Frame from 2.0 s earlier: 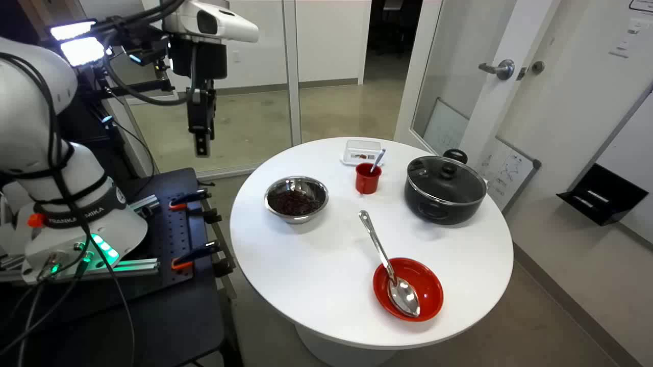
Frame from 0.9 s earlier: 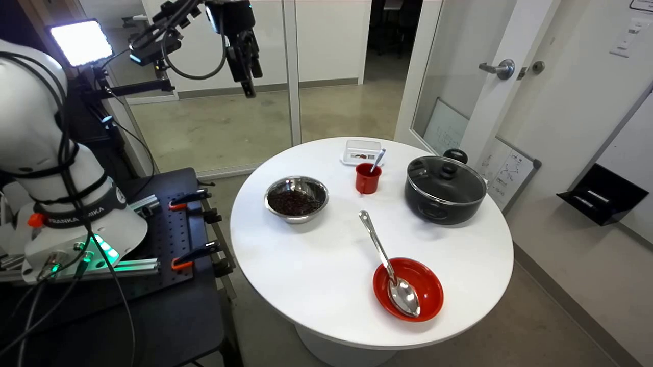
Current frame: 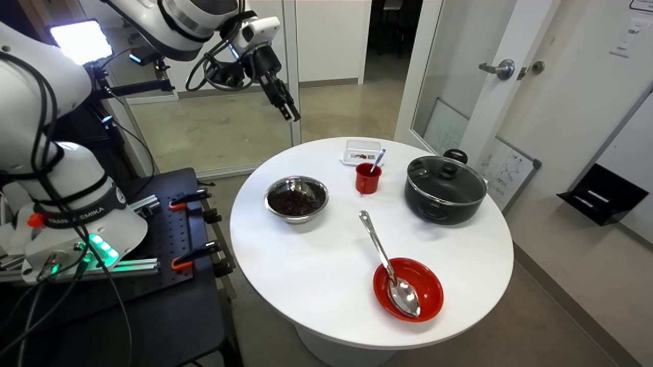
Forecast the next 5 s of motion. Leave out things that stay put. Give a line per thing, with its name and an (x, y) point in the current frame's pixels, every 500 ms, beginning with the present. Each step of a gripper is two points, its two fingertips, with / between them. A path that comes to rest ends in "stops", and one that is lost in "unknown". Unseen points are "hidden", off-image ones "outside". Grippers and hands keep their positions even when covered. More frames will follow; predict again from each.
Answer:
gripper: (294, 120)/(299, 119) (294, 120)/(299, 119) (317, 127)/(323, 127) (344, 159)/(344, 152) (366, 166)/(362, 165) (368, 188)/(366, 186) (359, 208)/(362, 200) (362, 210)/(360, 201) (364, 202)/(356, 195) (378, 206)/(364, 204) (377, 207)/(364, 205)

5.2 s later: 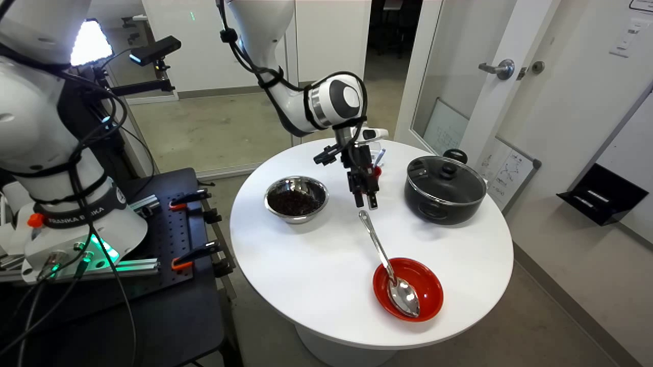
gripper: (375, 208)/(362, 206) (373, 211)/(361, 209) (368, 216)/(356, 214) (374, 209)/(360, 210) (374, 208)/(362, 212) (374, 207)/(362, 212) (368, 210)/(356, 213) (360, 214)/(349, 220) (366, 211)/(354, 218) (365, 214)/(356, 220) (364, 216)/(356, 222)

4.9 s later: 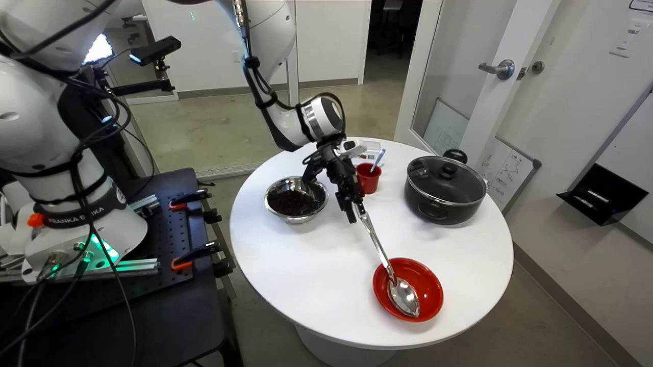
metal serving spoon: (391, 271) (391, 271) (391, 271) (390, 269) (389, 267) (385, 241) (382, 214) (374, 197) (363, 187) (352, 176) (377, 148)
gripper: (364, 215)/(355, 221) (363, 219)/(358, 222) (364, 218)/(360, 221) (363, 219)/(363, 219) (362, 216)/(361, 216) (359, 191)/(359, 192) (347, 161)/(347, 162) (358, 150)/(358, 150) (348, 161)/(348, 160) (329, 156)/(328, 155) (349, 120)/(348, 119)

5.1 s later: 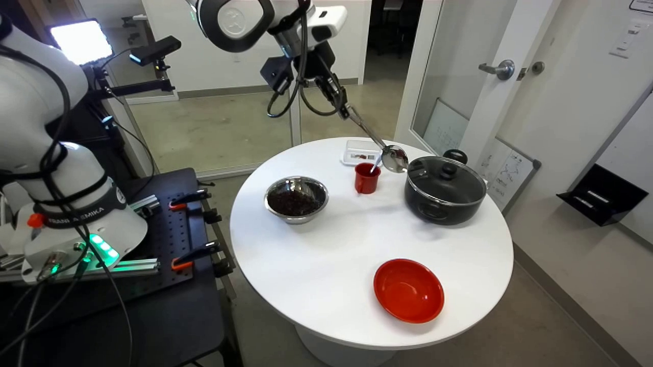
metal serving spoon: (381, 144) (359, 147) (330, 149) (311, 162) (296, 178) (299, 182) (303, 186) (299, 186) (294, 186) (293, 187) (300, 188)
gripper: (348, 117)/(348, 117) (331, 114)/(331, 114) (309, 110)/(308, 110) (296, 132)/(295, 132) (295, 154)/(295, 153) (298, 157)/(298, 156) (302, 161)/(301, 160) (301, 159)/(301, 159) (297, 157)/(297, 156) (296, 162)/(296, 162) (310, 161)/(310, 161)

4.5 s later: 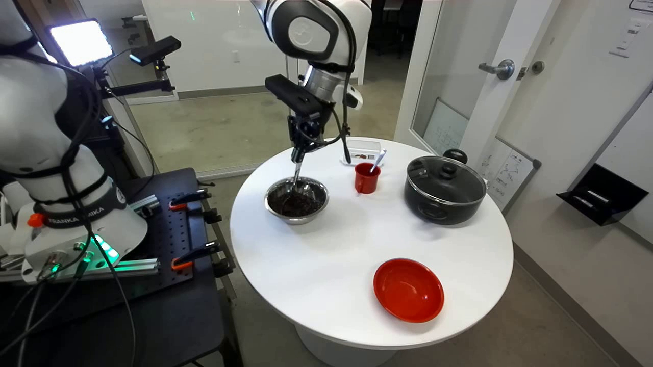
metal serving spoon: (294, 188) (300, 188) (306, 188) (303, 188) (297, 187) (297, 187) (302, 192) (302, 198) (299, 203) (297, 209) (295, 213)
steel bowl of dark beans: (297, 201) (298, 203) (299, 206) (299, 206) (299, 206) (299, 206) (298, 209) (296, 214) (294, 220) (292, 225) (291, 228)
gripper: (297, 163)/(296, 162) (311, 161)/(310, 160) (313, 154)/(313, 154) (314, 152)/(313, 151) (311, 150)/(311, 150) (313, 149)/(312, 149) (320, 154)/(319, 154) (320, 157)/(320, 157) (317, 162)/(316, 162) (317, 165)/(316, 165) (315, 167)/(314, 167)

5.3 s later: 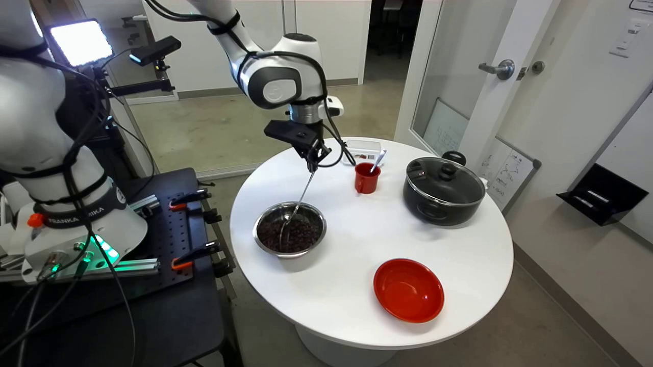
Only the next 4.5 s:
gripper: (314, 171)/(314, 171) (311, 179)/(310, 178) (311, 179)/(310, 179) (311, 181)/(310, 181) (311, 182)/(311, 181) (316, 183)/(306, 179) (322, 183)/(301, 176) (332, 185)/(312, 181) (323, 182)/(304, 180) (324, 180)/(306, 179)

